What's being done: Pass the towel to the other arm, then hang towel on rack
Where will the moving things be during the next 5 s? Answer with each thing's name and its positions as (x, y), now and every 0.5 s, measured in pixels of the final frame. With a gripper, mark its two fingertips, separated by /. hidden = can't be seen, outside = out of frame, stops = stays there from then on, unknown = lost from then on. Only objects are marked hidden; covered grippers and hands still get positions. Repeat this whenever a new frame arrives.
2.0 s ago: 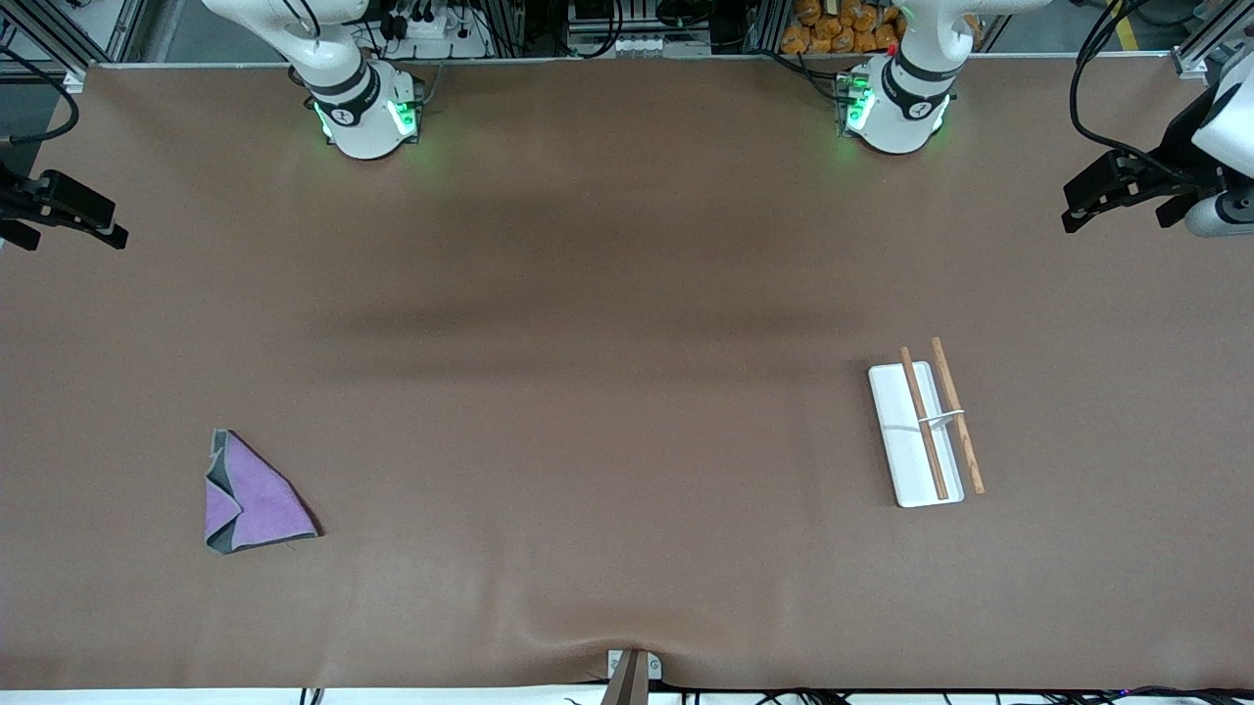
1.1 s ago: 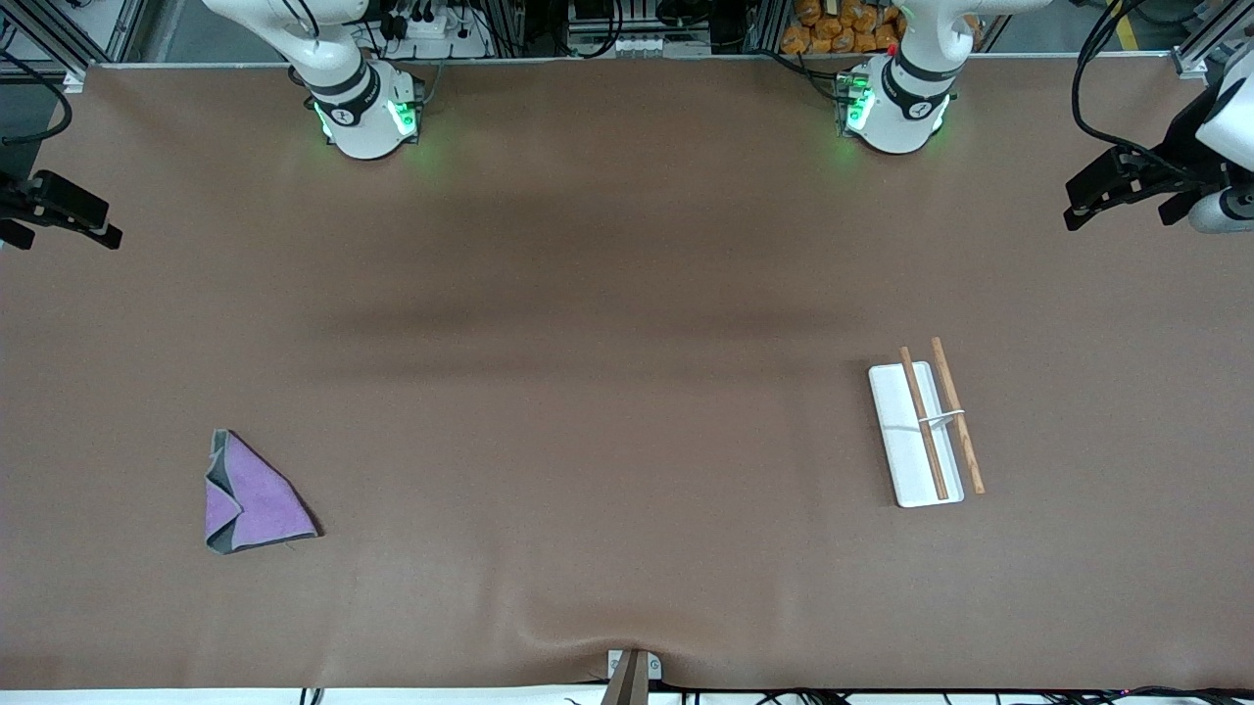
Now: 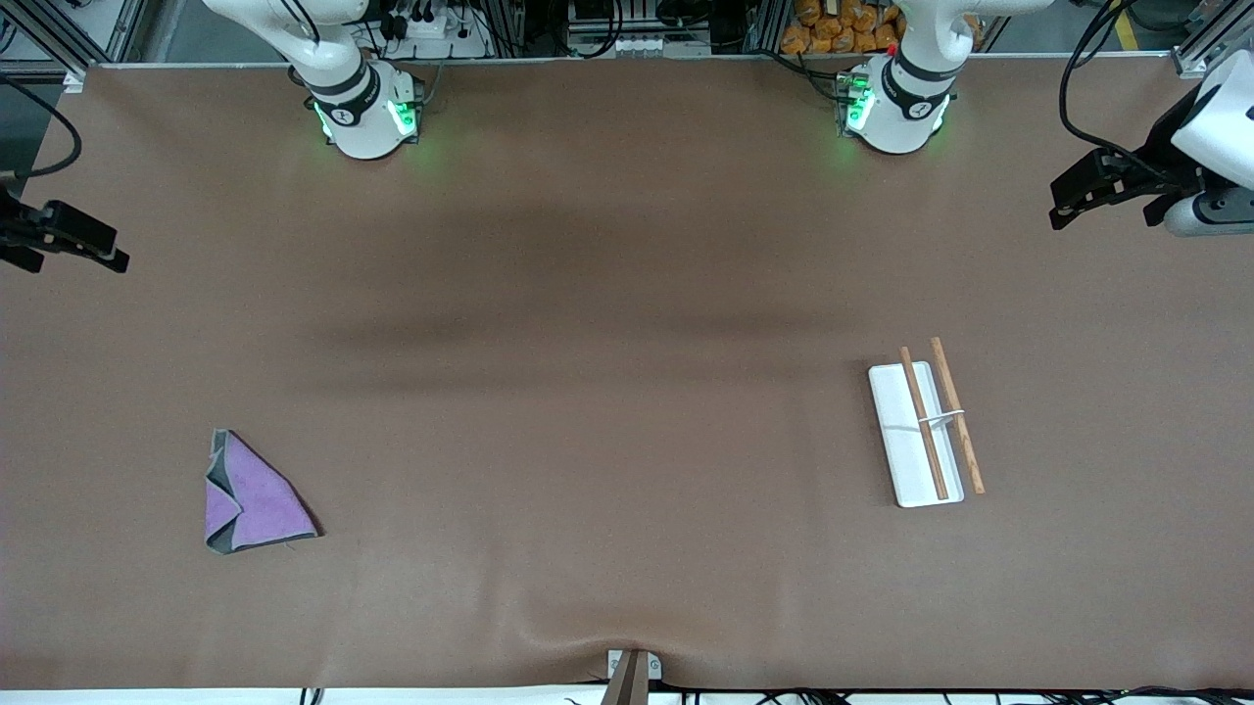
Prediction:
purple towel: (253, 497) (253, 497) (253, 497) (253, 497) (253, 497) (253, 497) (253, 497) (253, 498) (253, 501) (258, 510) (265, 523)
robot's left gripper: (1057, 223)/(1143, 219) (1052, 228)/(1138, 224) (1062, 237)/(1147, 232) (1065, 242)/(1149, 237) (1067, 248)/(1150, 242) (1071, 262)/(1155, 256) (1074, 272)/(1158, 266) (1077, 274)/(1161, 267) stops
robot's right gripper: (45, 266)/(124, 266) (78, 342)/(154, 332) (101, 407)/(171, 385) (116, 449)/(178, 421) (154, 475)/(206, 441) (183, 472)/(230, 438) (193, 485)/(240, 451) (199, 487)/(246, 454) (205, 486)/(248, 456) (222, 480)/(232, 473) (220, 490)/(223, 488)

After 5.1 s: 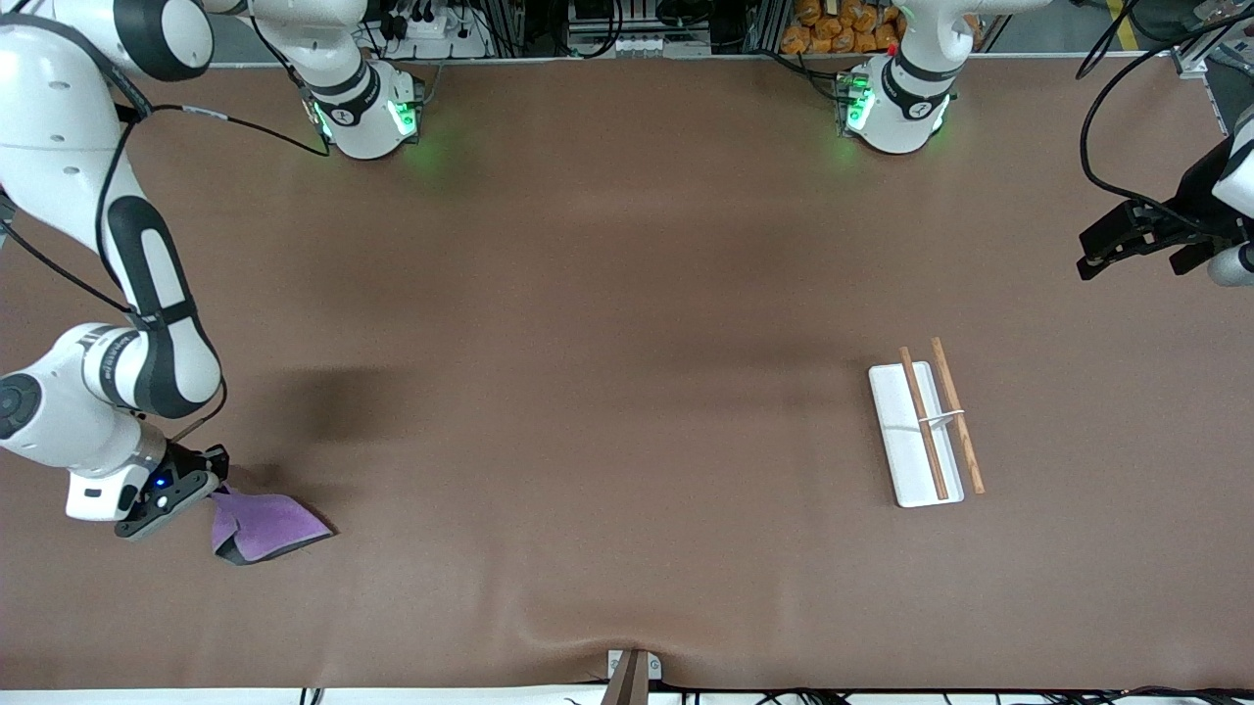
purple towel: (266, 525) (353, 514) (442, 501) (559, 468) (625, 441) (674, 428) (696, 415) (706, 406) stops
robot's left gripper: (1085, 273)/(1171, 267) (1085, 273)/(1170, 267) (1085, 273)/(1170, 267) (1078, 269)/(1161, 264) (1032, 263)/(1106, 259) (920, 297)/(981, 282) (796, 380)/(839, 346) (752, 412)/(780, 376) (718, 424)/(741, 390) (716, 426)/(737, 394) (703, 420)/(721, 393)
robot's right gripper: (217, 494)/(220, 492) (246, 506)/(249, 503) (405, 492)/(407, 489) (533, 460)/(535, 457) (604, 426)/(606, 423) (650, 414)/(653, 411) (672, 401)/(674, 397) (682, 393)/(684, 389) (689, 385)/(692, 382) stops

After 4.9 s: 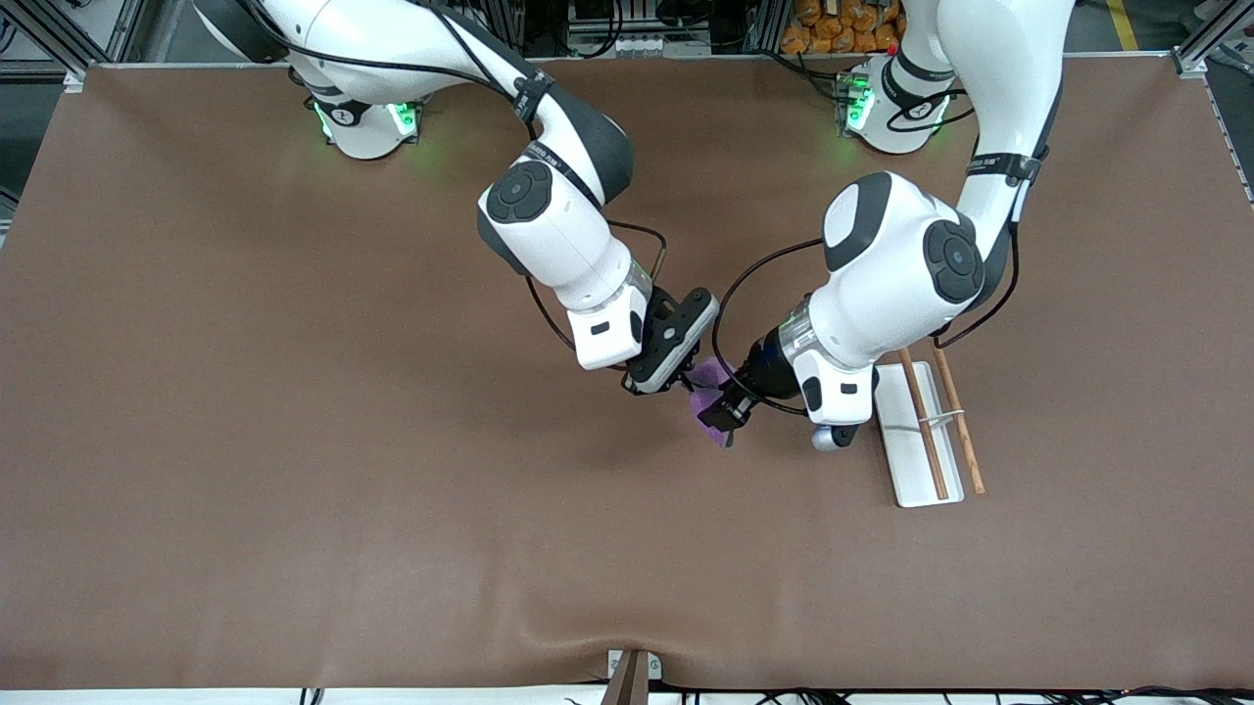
purple towel: (713, 400) (710, 404) (710, 409) (761, 437) (826, 436) (880, 427) (881, 425) (901, 423) (928, 409) (956, 400) (958, 409)
robot's left gripper: (704, 420)/(722, 393) (706, 413)/(714, 401) (711, 409)/(712, 408) (769, 408)/(770, 408) (860, 413)/(861, 413) (912, 410)/(913, 410) (909, 412)/(910, 412) (936, 411)/(937, 411) (1017, 401)/(1018, 402) (1054, 400)/(1055, 401) (1048, 402)/(1051, 403)
robot's right gripper: (690, 385)/(693, 382) (690, 385)/(693, 382) (690, 385)/(692, 382) (676, 401)/(699, 373) (607, 434)/(655, 384) (409, 459)/(469, 421) (203, 396)/(277, 370) (55, 281)/(141, 270) (32, 230)/(117, 232) (48, 220)/(129, 222) (38, 219)/(118, 221)

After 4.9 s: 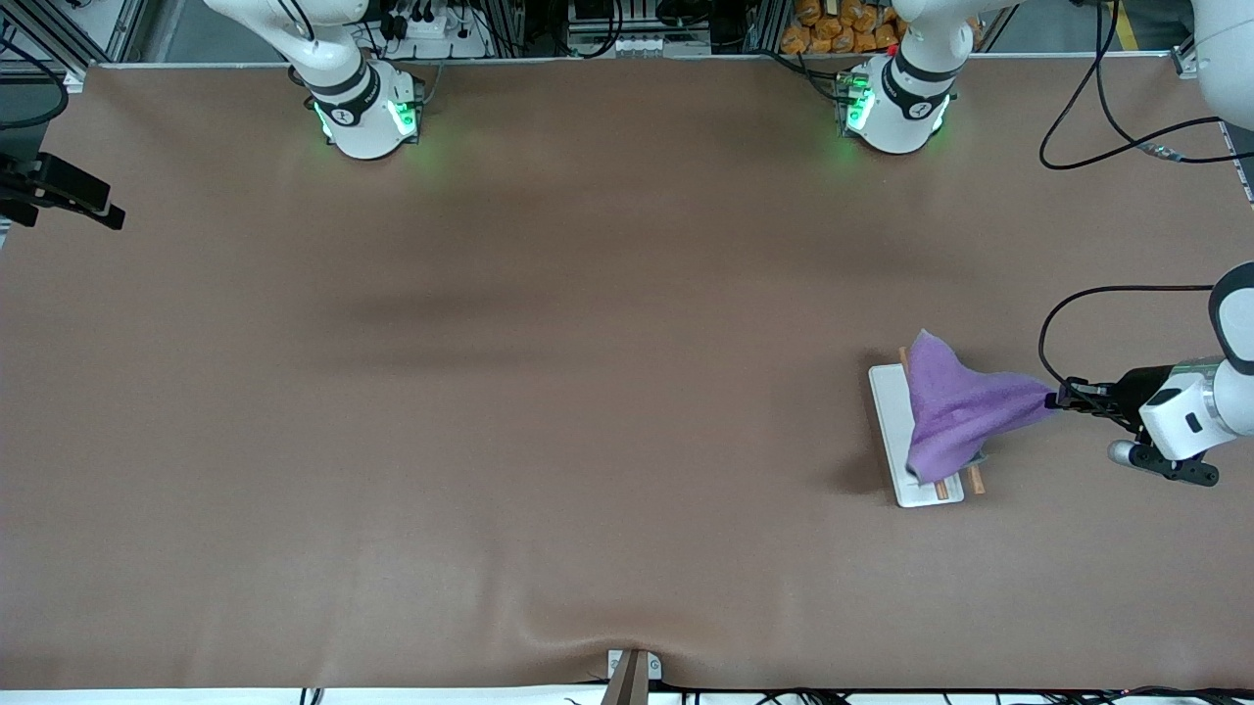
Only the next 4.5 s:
robot's left gripper: (1050, 402)/(1053, 403) (1030, 401)/(1060, 410) (1047, 404)/(1098, 419) (1073, 380)/(1136, 393) (1095, 331)/(1163, 336) (1119, 274)/(1199, 273) (1093, 245)/(1186, 244) (1084, 217)/(1176, 213) stops

